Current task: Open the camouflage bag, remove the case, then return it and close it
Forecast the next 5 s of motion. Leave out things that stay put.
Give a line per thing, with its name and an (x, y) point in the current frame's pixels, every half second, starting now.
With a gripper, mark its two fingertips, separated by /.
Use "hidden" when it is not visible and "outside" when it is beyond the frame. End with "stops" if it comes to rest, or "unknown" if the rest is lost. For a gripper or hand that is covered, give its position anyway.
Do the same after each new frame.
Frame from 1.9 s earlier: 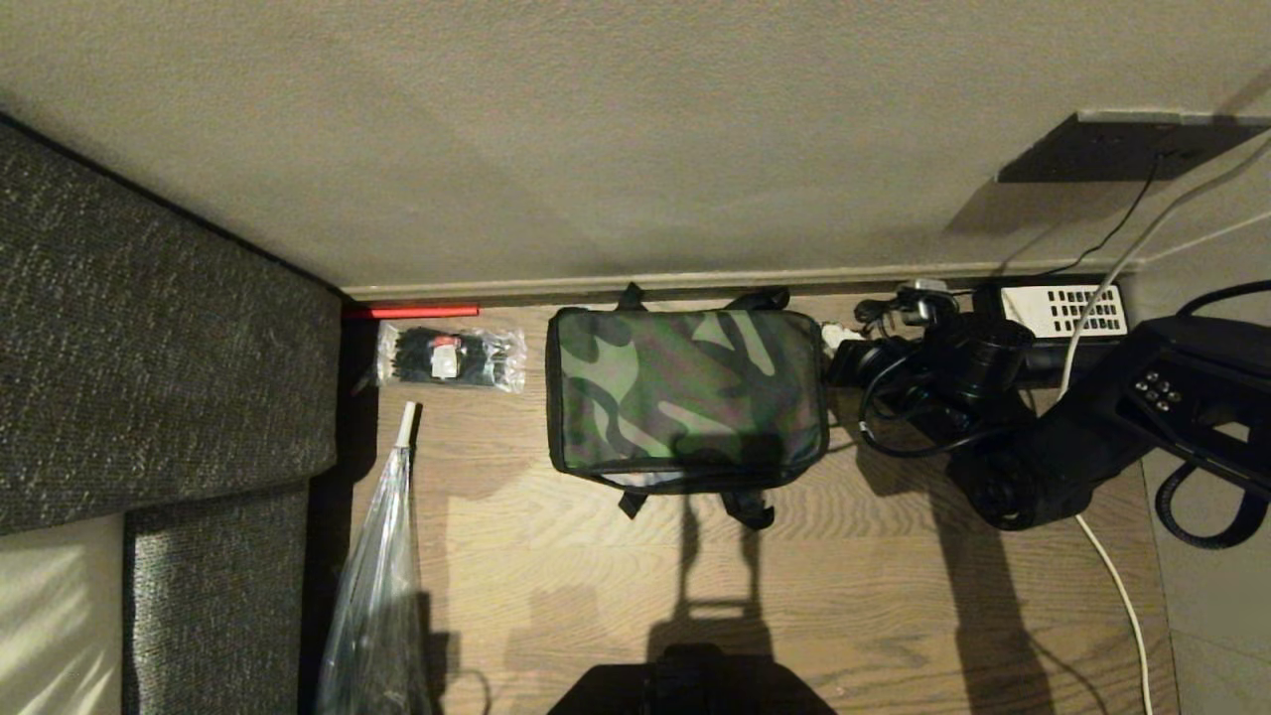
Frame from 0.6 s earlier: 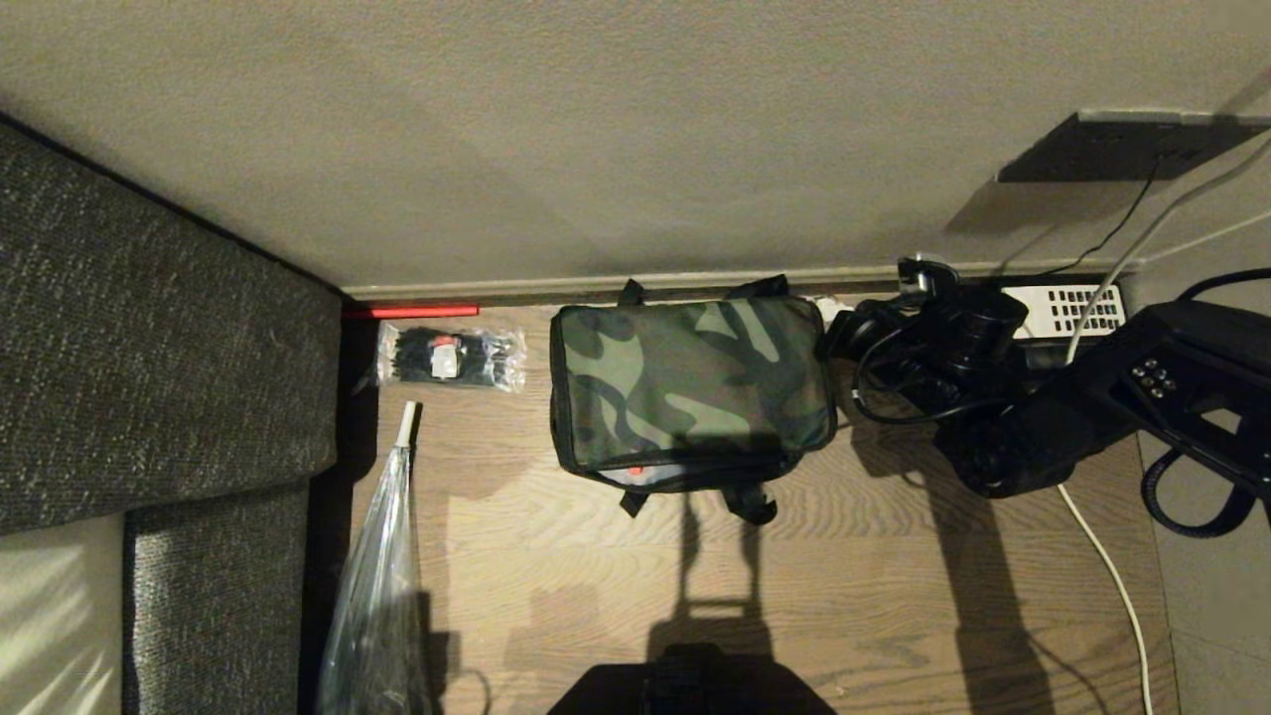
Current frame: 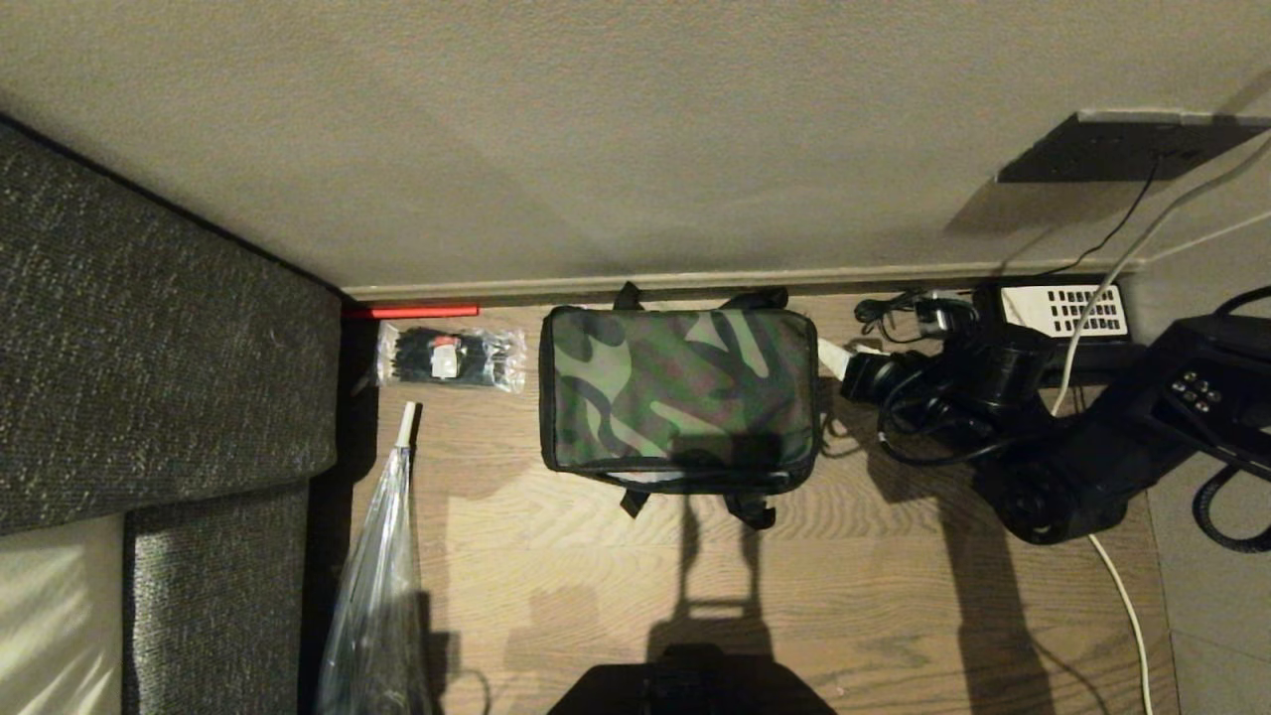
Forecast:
camouflage bag: (679, 399) (679, 399) (679, 399) (680, 399) (683, 396) (685, 392) (687, 367) (687, 356) (687, 348) stops
robot's right gripper: (809, 326)/(852, 329) (808, 381)/(861, 398) (766, 385)/(821, 412) (744, 371)/(798, 403) (766, 319)/(808, 377) (793, 247)/(819, 329) (823, 163)/(837, 257) (850, 121)/(861, 219) (831, 241)/(874, 303) (902, 331)/(926, 359) (1079, 524)/(1081, 524)

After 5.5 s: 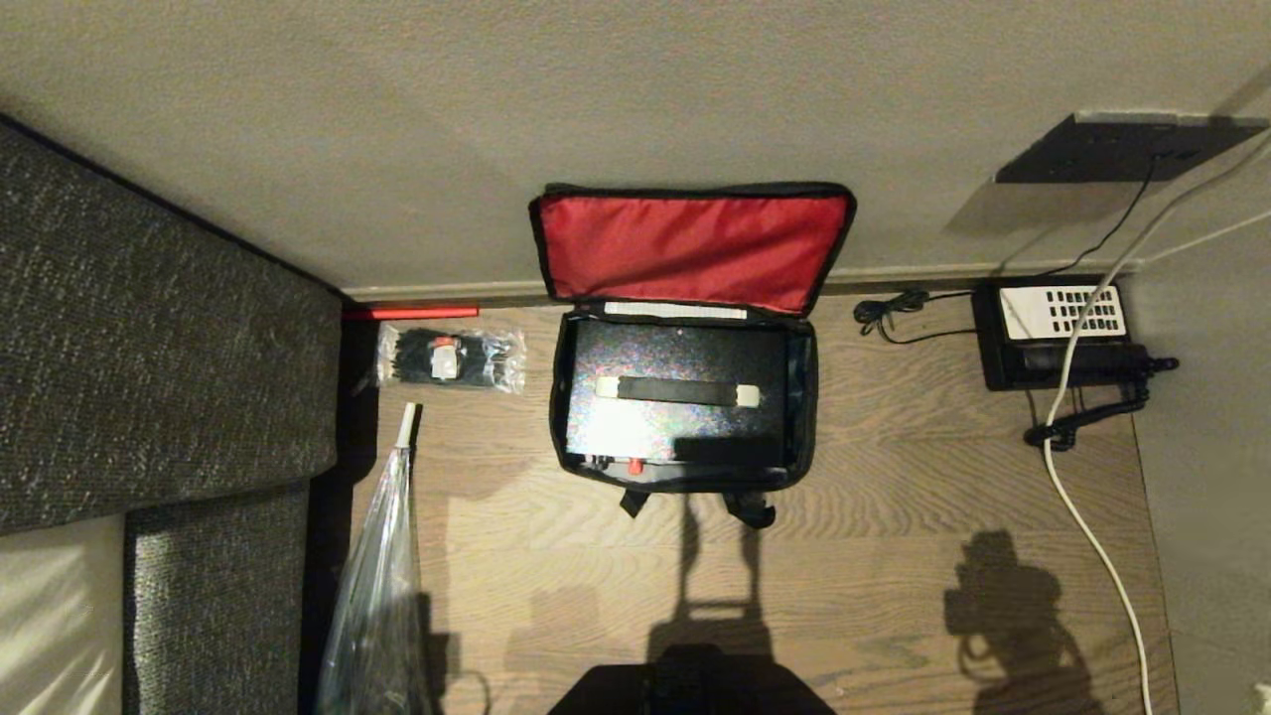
camouflage bag: (687, 340) (687, 340) (687, 340) (687, 340) (687, 344) (684, 363) (681, 391) (680, 397) (678, 379) stops
black case with handle: (677, 397) (677, 397) (677, 397) (677, 397) (677, 400) (675, 414) (673, 436) (673, 440) (672, 421) stops

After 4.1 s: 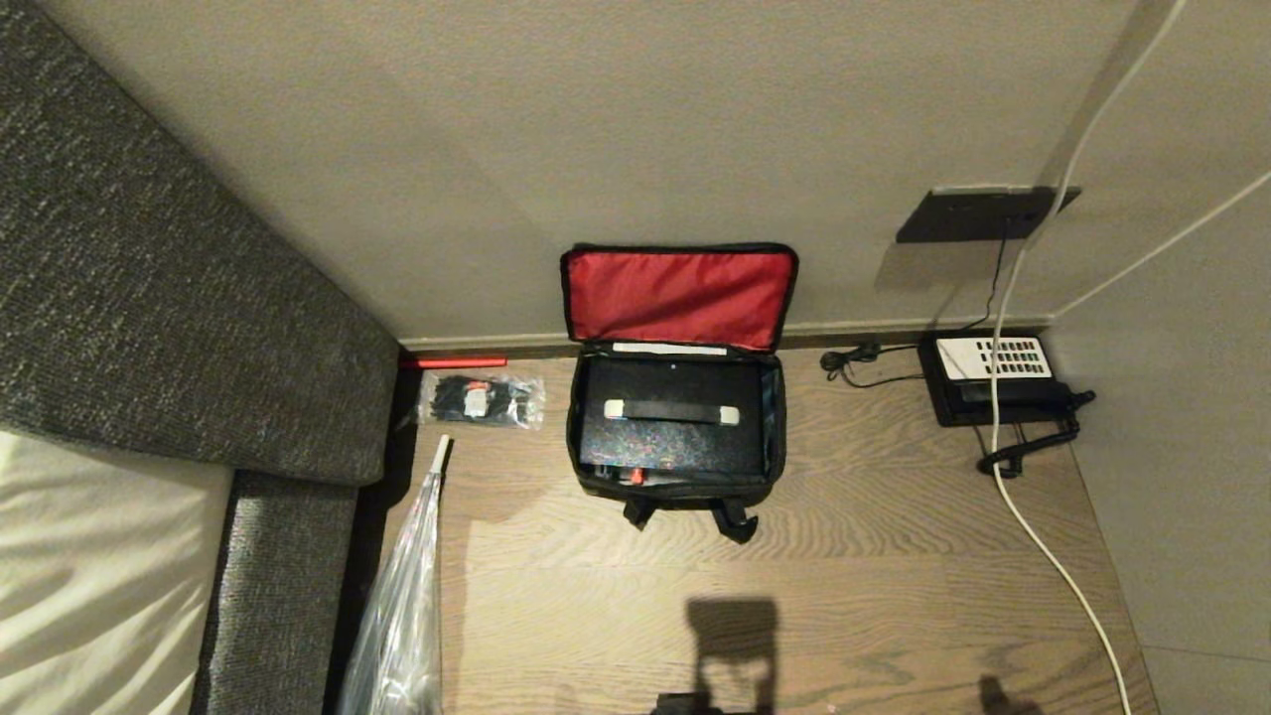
robot's right gripper: outside outside outside outside outside outside outside outside outside outside (928, 346)/(930, 345)

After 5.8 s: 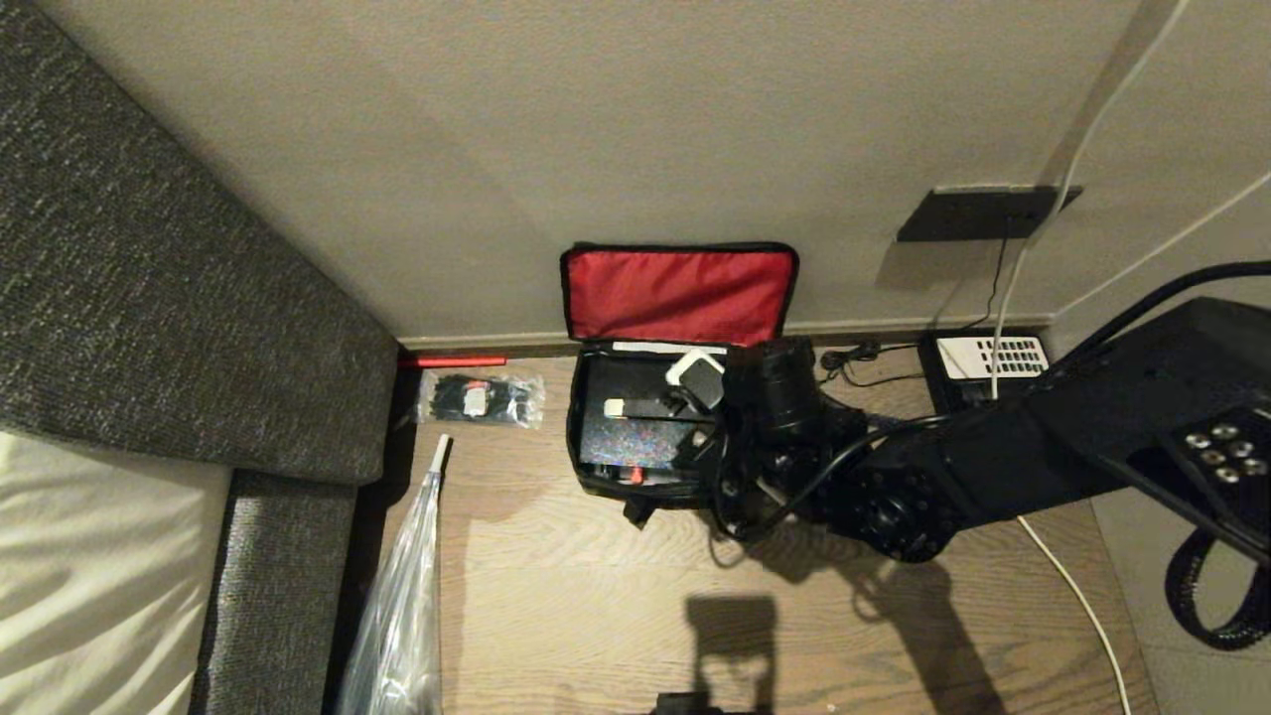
camouflage bag: (677, 375) (677, 375) (677, 375) (678, 366) (680, 350) (681, 337) stops
black case with handle: (671, 417) (671, 417) (671, 417) (672, 410) (673, 398) (673, 386) stops
robot's right gripper: (691, 417)/(722, 387) (675, 442)/(716, 387) (677, 445)/(716, 376) (679, 436)/(724, 363) (674, 439)/(719, 365) (674, 423)/(722, 351) (665, 404)/(714, 335) (678, 409)/(717, 340) (678, 408)/(714, 342) (659, 389)/(689, 322) (665, 393)/(684, 327)

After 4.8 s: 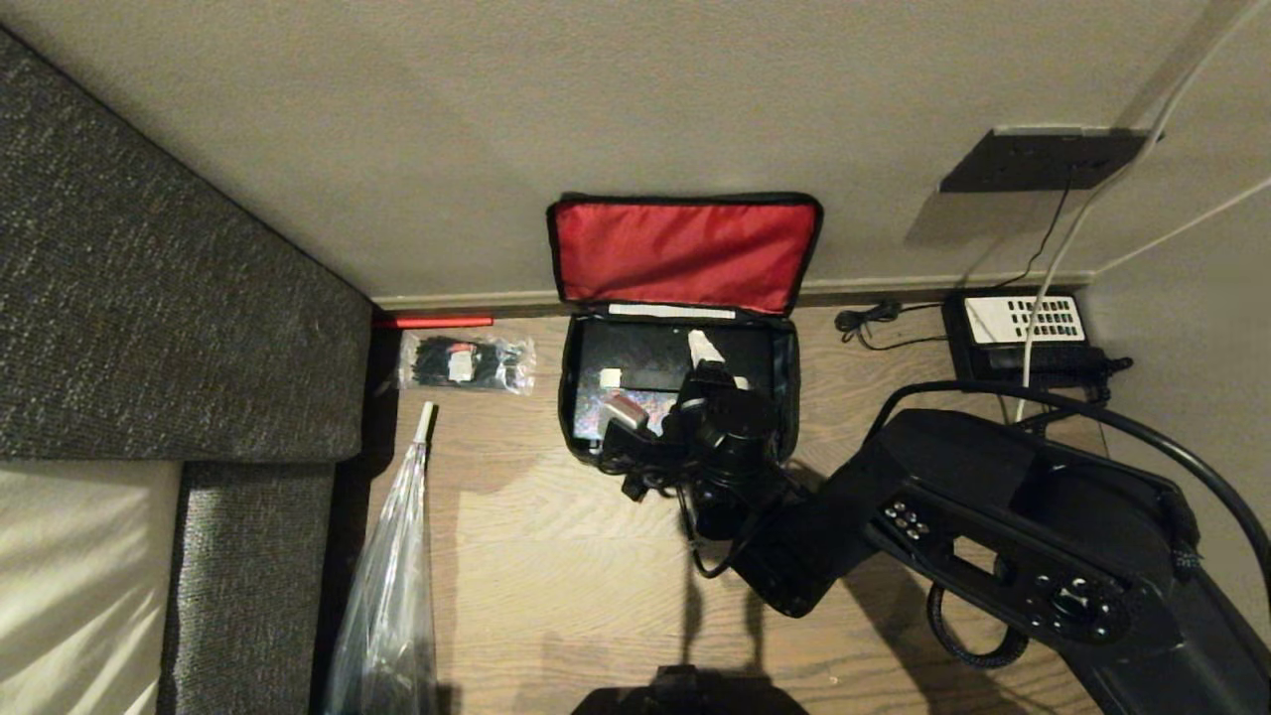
robot's right gripper: (662, 389)/(686, 322) (667, 398)/(684, 332) (679, 373)/(707, 301) (676, 381)/(710, 301) (669, 385)/(705, 302) (670, 388)/(706, 306) (675, 402)/(707, 322) (672, 427)/(697, 353) (671, 417)/(703, 354) (677, 406)/(703, 346) (679, 391)/(705, 335)

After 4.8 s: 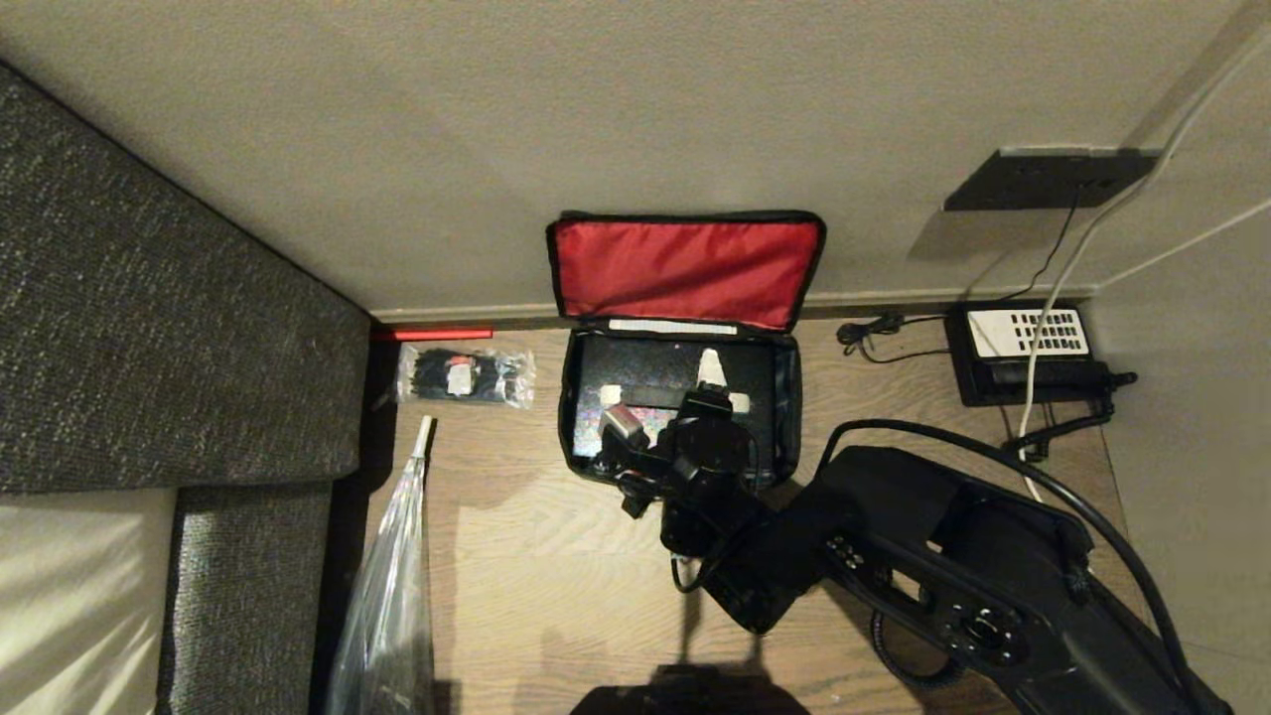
camouflage bag: (683, 352) (681, 347) (681, 344) (680, 344) (678, 341) (677, 340) (677, 340) (677, 340) (666, 342) (657, 345) (647, 348)
black case with handle: (675, 401) (677, 396) (677, 394) (677, 392) (676, 388) (675, 387) (675, 387) (674, 389) (663, 393) (675, 378) (687, 363)
robot's right gripper: (678, 403)/(703, 345) (683, 374)/(710, 320) (688, 370)/(717, 319) (683, 379)/(706, 325) (679, 372)/(704, 319) (683, 368)/(695, 340) (684, 359)/(686, 354) (679, 360)/(681, 356) (650, 341)/(653, 335) (625, 314)/(628, 307) (681, 289)/(685, 281)

